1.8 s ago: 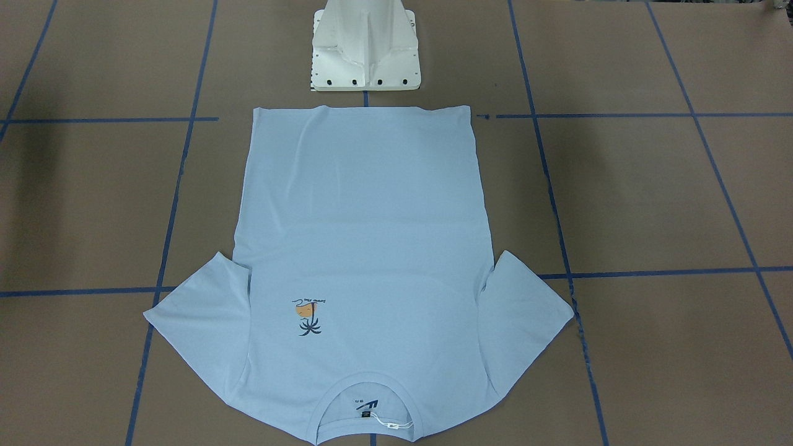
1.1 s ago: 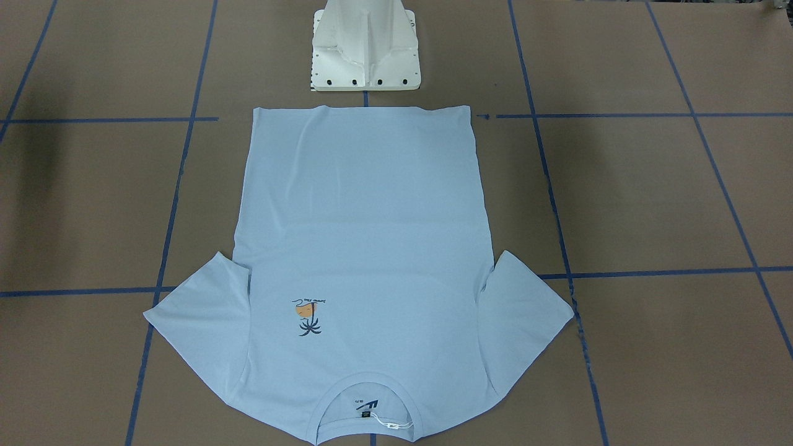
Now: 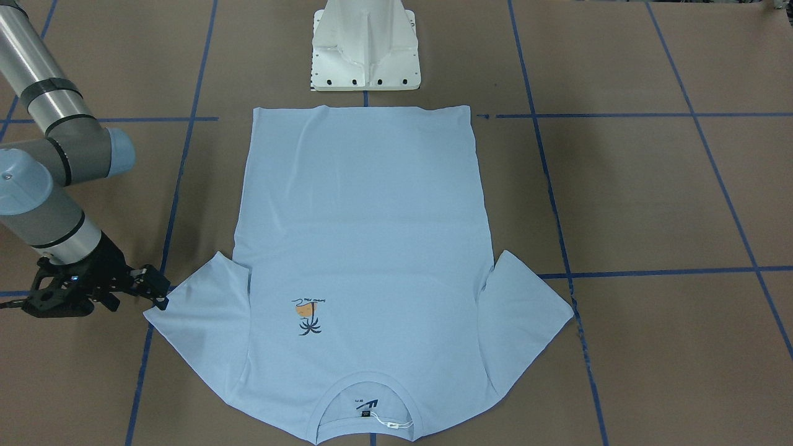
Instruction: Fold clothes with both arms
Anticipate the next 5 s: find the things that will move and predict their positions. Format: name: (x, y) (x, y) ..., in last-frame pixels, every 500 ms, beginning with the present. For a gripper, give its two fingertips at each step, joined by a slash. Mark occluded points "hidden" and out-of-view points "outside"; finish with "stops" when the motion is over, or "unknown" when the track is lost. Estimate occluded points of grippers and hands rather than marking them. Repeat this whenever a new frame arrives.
robot's left gripper: outside outside outside outside outside outside outside/(767, 211) (677, 283)/(632, 277) (616, 313)/(578, 314) (584, 311)/(556, 313) (579, 312)/(556, 313)
robot's right gripper: (161, 306)/(115, 307) (173, 310)/(134, 311) (162, 315)/(138, 315) (150, 316)/(150, 316) (226, 319)/(226, 319) (300, 320)/(299, 320) (332, 313)/(303, 313) (319, 251)/(274, 259) (304, 230)/(260, 239) stops

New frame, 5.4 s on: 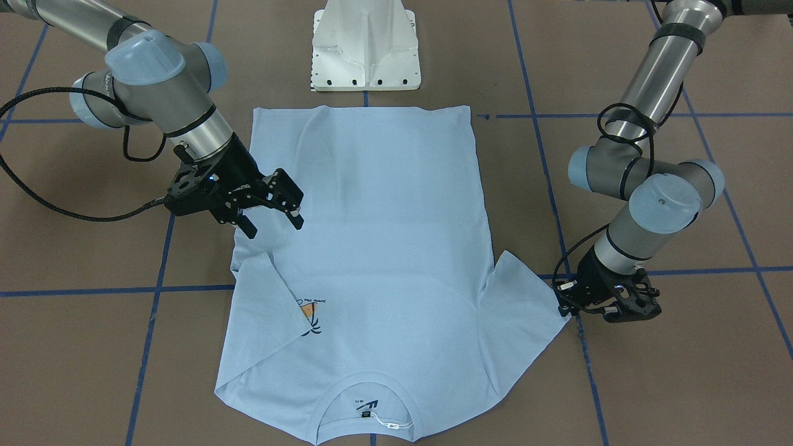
robot's left gripper: (574, 313)/(558, 314) (549, 313)/(548, 313) (469, 304)/(469, 305) (435, 299)/(432, 300) (432, 245)/(395, 247) (443, 218)/(407, 217) (448, 218)/(411, 217) (449, 219)/(412, 218) (449, 220)/(413, 220) stops
robot's right gripper: (300, 227)/(257, 236) (300, 227)/(257, 235) (300, 226)/(258, 235) (300, 227)/(258, 235) (291, 212)/(248, 216) (288, 146)/(251, 140) (288, 124)/(256, 112) (276, 118)/(249, 107) (255, 112)/(249, 109) (255, 108)/(254, 108) (263, 112)/(245, 104)

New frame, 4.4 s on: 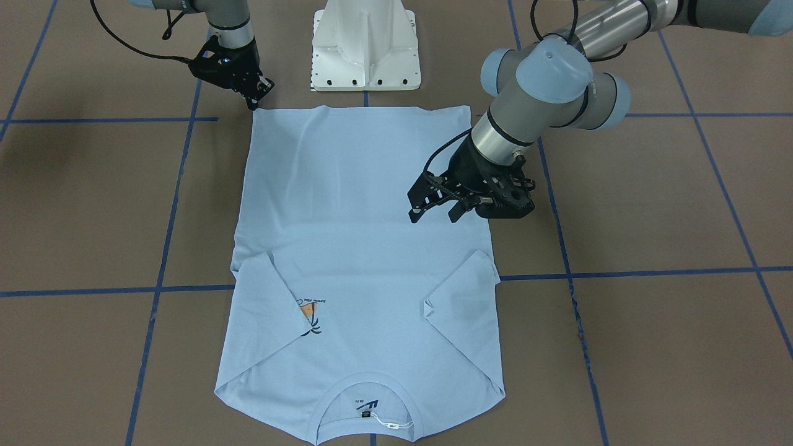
robot's left gripper: (450, 220)/(413, 220) (454, 220)/(418, 220) (455, 220)/(419, 220) (456, 221)/(420, 221) (456, 221)/(421, 221) (461, 196)/(426, 197) (466, 144)/(433, 147) (478, 122)/(449, 128) (479, 114)/(455, 120) stops

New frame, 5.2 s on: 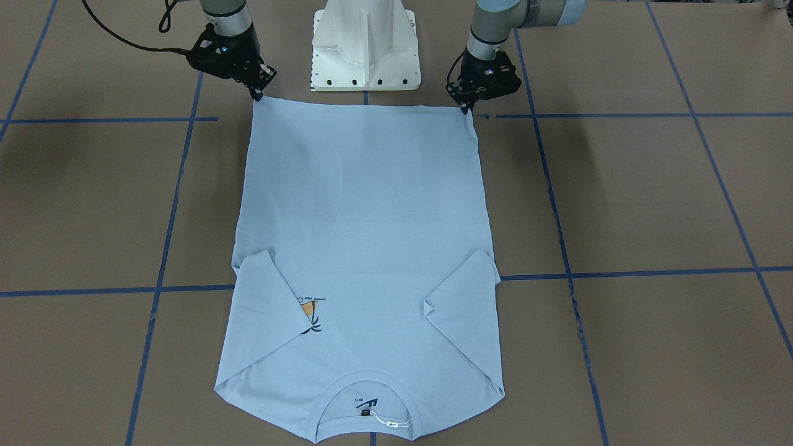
light blue T-shirt: (363, 271) (360, 262) (357, 252) (353, 242) (354, 267) (354, 293) (354, 303) stops
robot's left gripper: (468, 114)/(464, 115) (461, 105)/(461, 105) (455, 73)/(454, 73) (463, 92)/(462, 92) (470, 169)/(469, 170) (483, 270)/(482, 271) (491, 318)/(490, 318) (497, 325)/(496, 325) (500, 327)/(498, 327) (508, 327)/(493, 330) (501, 321)/(484, 323)
robot's right gripper: (259, 99)/(258, 99) (258, 98)/(257, 98) (240, 71)/(239, 71) (232, 84)/(232, 84) (227, 176)/(226, 176) (212, 279)/(211, 279) (212, 344)/(211, 344) (209, 351)/(208, 350) (213, 350)/(212, 349) (218, 349)/(213, 348) (237, 296)/(222, 291)

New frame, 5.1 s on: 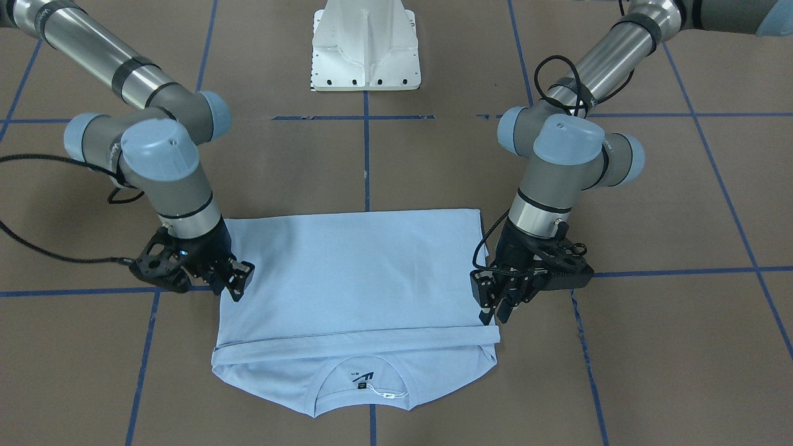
light blue T-shirt: (354, 306) (354, 306) (354, 306) (348, 298) (335, 283) (321, 264) (272, 159) (269, 152) stops
robot's left gripper: (500, 320)/(483, 321) (498, 318)/(481, 319) (498, 316)/(481, 318) (498, 317)/(481, 318) (497, 316)/(480, 317) (494, 315)/(477, 316) (483, 296)/(465, 296) (461, 234)/(444, 234) (436, 172)/(410, 175) (422, 155)/(397, 160) (415, 158)/(394, 162)
robot's right gripper: (241, 276)/(224, 269) (237, 228)/(216, 217) (240, 230)/(218, 217) (243, 236)/(222, 224) (234, 225)/(233, 225) (214, 135)/(214, 135) (229, 34)/(226, 33) (253, 46)/(224, 41) (253, 99)/(220, 91) (246, 129)/(213, 118) (246, 133)/(214, 122)

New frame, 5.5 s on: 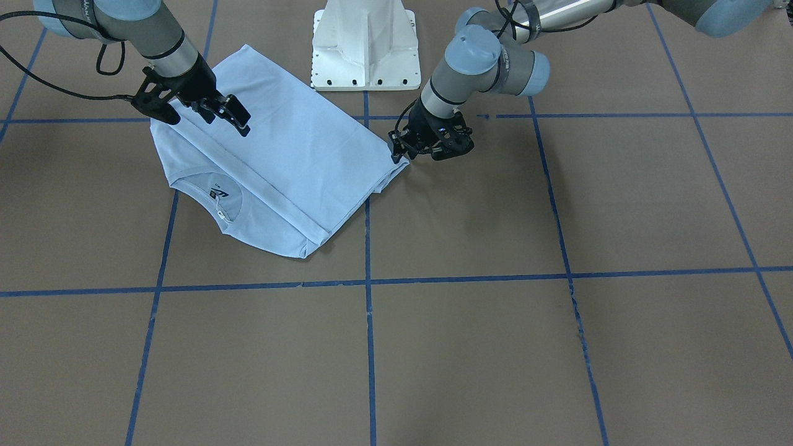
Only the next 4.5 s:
light blue T-shirt: (269, 152) (275, 157) (292, 178) (331, 230) (351, 259) stops
robot's left gripper: (411, 159)/(394, 163) (401, 161)/(401, 161) (418, 192)/(418, 192) (428, 300)/(427, 300) (442, 351)/(433, 353) (457, 290)/(432, 292) (461, 283)/(436, 285) stops
robot's right gripper: (246, 134)/(214, 122) (246, 134)/(214, 122) (249, 136)/(217, 124) (262, 139)/(230, 128) (280, 149)/(248, 141) (316, 160)/(279, 154) (315, 154)/(274, 155) stops

